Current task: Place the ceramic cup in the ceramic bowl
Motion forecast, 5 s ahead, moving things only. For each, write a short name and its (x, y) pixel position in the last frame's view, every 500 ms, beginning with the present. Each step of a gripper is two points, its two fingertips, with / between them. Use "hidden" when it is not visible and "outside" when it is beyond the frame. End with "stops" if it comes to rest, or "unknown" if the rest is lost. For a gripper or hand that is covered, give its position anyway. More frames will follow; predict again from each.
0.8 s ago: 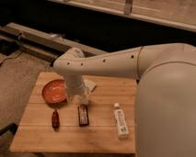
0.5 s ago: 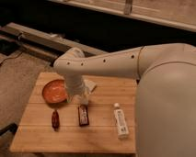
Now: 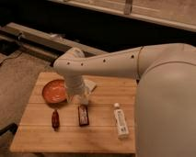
translucent white cup: (83, 95) (83, 95) (83, 95) (83, 95) (83, 95) (83, 95) (84, 93) (86, 92) (79, 85) (68, 81) (59, 82)
robot's right gripper: (69, 104)/(88, 101) (69, 104)/(88, 102) (69, 104)/(88, 102) (69, 104)/(88, 101) (71, 100)/(89, 98) (80, 92)/(96, 90) (85, 94)/(99, 93) (92, 94)/(94, 94) (86, 85)/(88, 86) (75, 80)/(76, 80) (66, 81)/(67, 81)

